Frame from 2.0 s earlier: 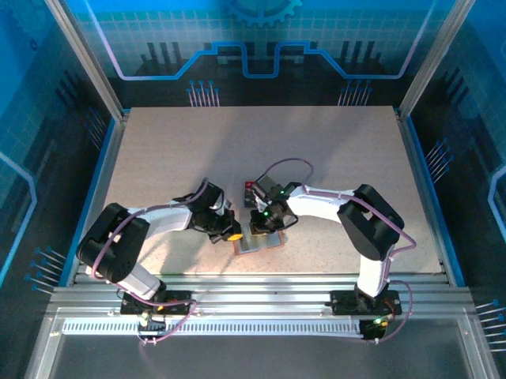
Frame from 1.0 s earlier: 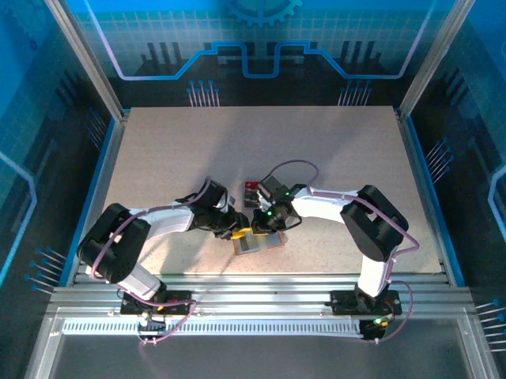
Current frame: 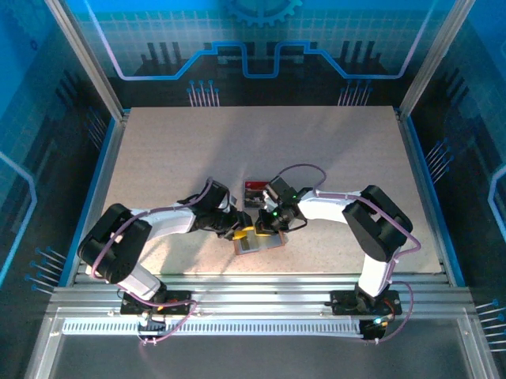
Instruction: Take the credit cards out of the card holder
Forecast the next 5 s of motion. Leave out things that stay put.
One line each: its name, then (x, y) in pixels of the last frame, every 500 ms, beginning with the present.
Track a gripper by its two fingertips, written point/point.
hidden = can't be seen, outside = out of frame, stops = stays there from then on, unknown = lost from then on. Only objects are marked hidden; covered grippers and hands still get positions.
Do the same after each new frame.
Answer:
robot's left gripper: (246, 234)/(253, 228) (248, 234)/(254, 229) (251, 231)/(257, 226) (267, 222)/(275, 216) (272, 232)/(282, 225) (271, 226)/(281, 220) (252, 229)/(262, 223) (245, 234)/(250, 231) (248, 235)/(250, 234) (245, 240)/(247, 238) (244, 240)/(246, 239)
robot's right gripper: (258, 233)/(258, 233) (258, 232)/(259, 232) (264, 215)/(267, 215) (285, 216)/(288, 217) (293, 217)/(296, 218) (291, 218)/(294, 219) (271, 223)/(274, 224) (258, 226)/(260, 226) (257, 227)/(260, 228) (257, 229)/(260, 230) (256, 232)/(259, 233)

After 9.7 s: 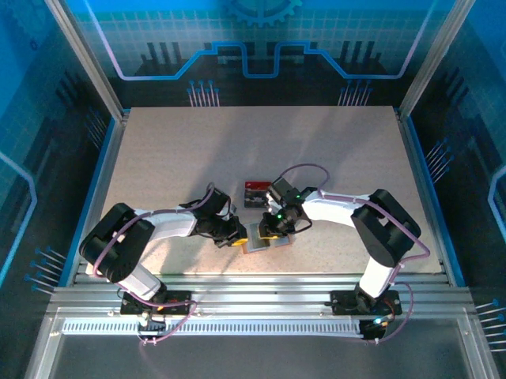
robot's right gripper: (263, 236)/(267, 237) (264, 231)/(269, 231) (266, 233)/(271, 234) (266, 232)/(271, 232) (268, 235)/(273, 236) (264, 239)/(270, 240) (264, 239)/(268, 241) (266, 239)/(267, 239) (271, 238)/(271, 238) (277, 239)/(277, 239) (276, 237)/(276, 237)

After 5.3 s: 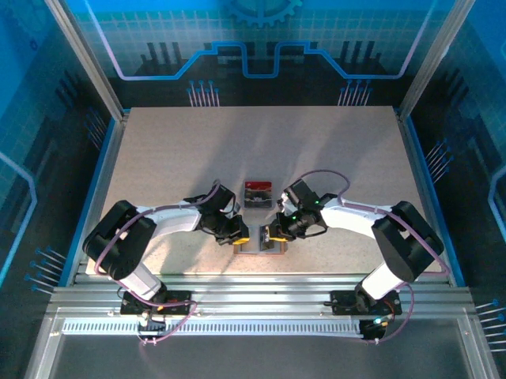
black credit card: (267, 238) (267, 238) (270, 236) (269, 222) (264, 203) (261, 193) (259, 191) (259, 192) stops
robot's left gripper: (246, 240)/(248, 240) (246, 240)/(248, 239) (245, 237)/(248, 236) (240, 233)/(243, 232) (232, 237)/(236, 235) (226, 239)/(230, 237) (224, 241)/(227, 239) (223, 242)/(226, 240) (223, 241)/(226, 239) (226, 240)/(229, 238) (229, 235)/(233, 233)
robot's right gripper: (270, 237)/(273, 238) (271, 236)/(273, 236) (274, 235)/(274, 235) (274, 220)/(274, 220) (269, 202)/(269, 202) (263, 190)/(263, 190) (262, 188)/(262, 188) (260, 194)/(260, 194) (261, 192)/(261, 189) (265, 196)/(267, 192) (260, 222)/(263, 221)

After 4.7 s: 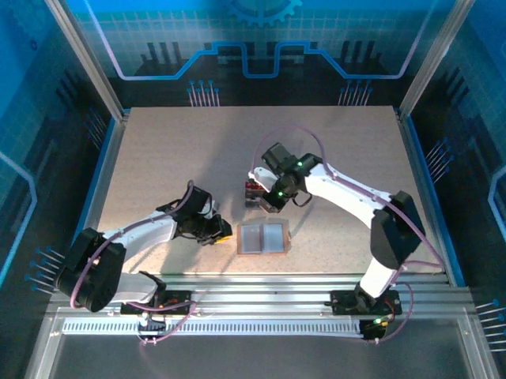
robot's left gripper: (228, 238)/(231, 236) (230, 234)/(233, 232) (236, 233)/(237, 232) (239, 239)/(239, 239) (239, 239)/(239, 239) (239, 239)/(239, 239) (239, 239)/(239, 239) (238, 239)/(238, 239) (238, 236)/(238, 236) (243, 232)/(243, 232) (249, 234)/(249, 234)
robot's right gripper: (266, 207)/(268, 204) (253, 230)/(255, 229) (245, 239)/(247, 239) (246, 242)/(247, 242) (247, 243)/(252, 242) (249, 244)/(259, 243) (249, 244)/(266, 240) (256, 243)/(273, 237) (268, 237)/(283, 232) (284, 238)/(293, 236) (272, 234)/(276, 234)

